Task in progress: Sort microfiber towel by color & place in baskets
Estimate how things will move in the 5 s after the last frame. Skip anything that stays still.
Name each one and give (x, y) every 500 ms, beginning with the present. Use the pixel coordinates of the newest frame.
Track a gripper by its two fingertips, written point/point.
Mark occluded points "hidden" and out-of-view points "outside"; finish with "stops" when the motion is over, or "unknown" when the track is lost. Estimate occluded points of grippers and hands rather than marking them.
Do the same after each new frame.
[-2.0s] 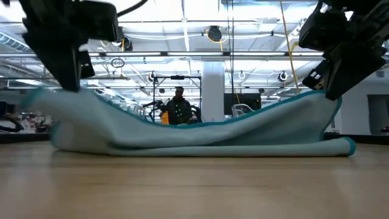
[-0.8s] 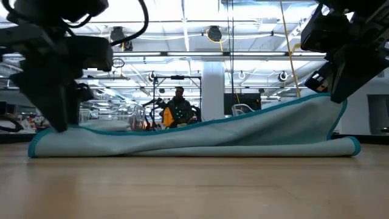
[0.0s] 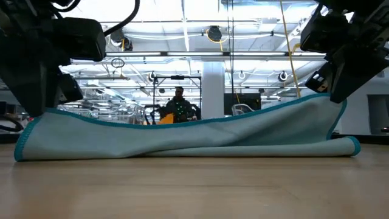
light blue towel with teal trim: (191, 133) (193, 134) (195, 112) (198, 90) (198, 78) (193, 96) (187, 109) (185, 130) (190, 138) (195, 146) (199, 151)
robot's left gripper: (49, 124)/(40, 116) (56, 126)/(50, 120) (52, 120)/(52, 120) outside outside outside (76, 21)/(76, 20) (83, 44)/(83, 44) (96, 60)/(96, 60) (94, 69)/(94, 67) (97, 77)/(100, 71)
robot's right gripper: (333, 102)/(333, 102) (325, 103)/(325, 103) (329, 100)/(329, 100) outside outside outside outside (348, 101)/(348, 101) (331, 110)/(331, 110) (324, 112)/(323, 113) (313, 114)/(309, 119)

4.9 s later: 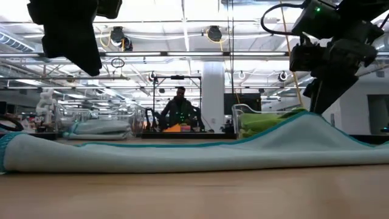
robot's left gripper: (98, 76)/(100, 70) (93, 75)/(98, 67) (112, 88)/(117, 81) (101, 135)/(104, 131) (94, 154)/(96, 150) (92, 135)/(94, 128) (100, 88)/(102, 79) (57, 95)/(72, 84) outside/(27, 84) outside/(41, 161) outside/(60, 177)
robot's right gripper: (317, 113)/(313, 118) (309, 101)/(309, 111) (299, 89)/(299, 96) (306, 135)/(306, 135) (300, 150)/(300, 150) (290, 123)/(290, 123) (299, 105)/(299, 105) (307, 107)/(307, 108) (310, 106)/(310, 107) (315, 105)/(315, 105) (314, 105)/(315, 105)

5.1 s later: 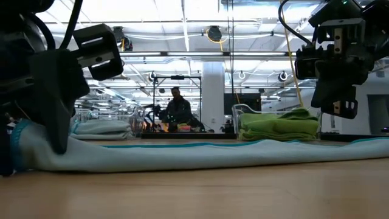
robot's left gripper: outside/(54, 182) (11, 204)/(14, 202) outside outside outside outside outside outside outside outside outside
robot's right gripper: (314, 105)/(314, 105) (295, 86)/(295, 86) (197, 65)/(198, 69) (117, 81)/(118, 99) (85, 104)/(83, 124) (69, 120)/(69, 137) (66, 157)/(71, 162) (83, 182)/(83, 182) (86, 159)/(86, 159) (85, 140)/(87, 145) (68, 132)/(70, 137)

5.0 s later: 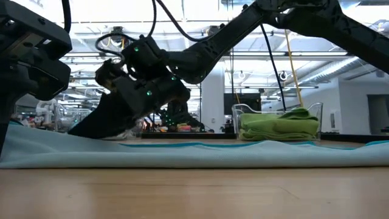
light blue towel with teal trim: (191, 153) (191, 154) (191, 154) (190, 154) (190, 154) (191, 154) (197, 149) (202, 131) (207, 100) (195, 60) (195, 47)
robot's left gripper: outside outside outside outside outside outside (13, 141)/(13, 141) (117, 96)/(118, 96) (160, 19)/(160, 18) outside outside
robot's right gripper: (68, 132)/(70, 137) (69, 155)/(73, 153) (67, 148)/(72, 146) (66, 135)/(72, 133) (73, 154)/(78, 151) (83, 164)/(83, 164) (114, 130)/(114, 130) (169, 88)/(169, 88) (201, 29)/(201, 29) outside outside

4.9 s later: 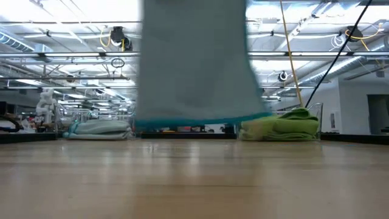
light blue towel with teal trim: (196, 43) (194, 66) (192, 88) (194, 107) (193, 119) (192, 121) (189, 122) (185, 122) (186, 120) (187, 119) (189, 122)
robot's left gripper: outside outside outside (173, 53)/(173, 53) (169, 78)/(169, 77) (169, 82)/(170, 82) (163, 86)/(163, 86) (157, 85)/(157, 85) (156, 84)/(157, 84) (153, 83)/(154, 82) (148, 99)/(149, 98)
robot's right gripper: outside outside (227, 11)/(227, 11) (222, 65)/(222, 65) (214, 86)/(214, 86) (214, 80)/(214, 80) (210, 88)/(210, 88) (201, 86)/(201, 86) (203, 82)/(203, 82) (208, 89)/(208, 89) (219, 98)/(219, 98)

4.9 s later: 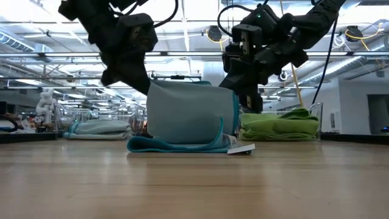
robot's left gripper: (150, 95)/(150, 94) (142, 109)/(142, 109) (149, 105)/(150, 105) (158, 92)/(159, 92) (159, 91)/(160, 91) (160, 90)/(160, 90) (159, 86)/(160, 86) (162, 82)/(163, 81) (156, 91)/(156, 91) (154, 92)/(154, 91) (151, 97)/(151, 97)
robot's right gripper: (217, 96)/(217, 96) (219, 99)/(219, 99) (214, 102)/(214, 102) (208, 95)/(208, 96) (208, 91)/(209, 91) (207, 86)/(208, 86) (205, 81)/(205, 81) (207, 77)/(207, 77) (204, 82)/(204, 82) (206, 89)/(206, 89) (208, 92)/(208, 92)

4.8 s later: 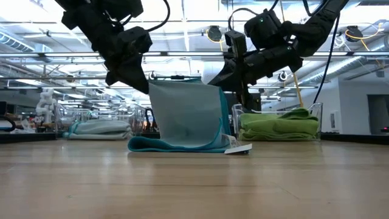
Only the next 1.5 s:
robot's left gripper: (149, 94)/(149, 93) (152, 102)/(152, 101) (145, 117)/(145, 117) (142, 110)/(142, 110)
robot's right gripper: (206, 89)/(206, 89) (211, 95)/(211, 95) (216, 100)/(216, 100) (216, 97)/(216, 97)

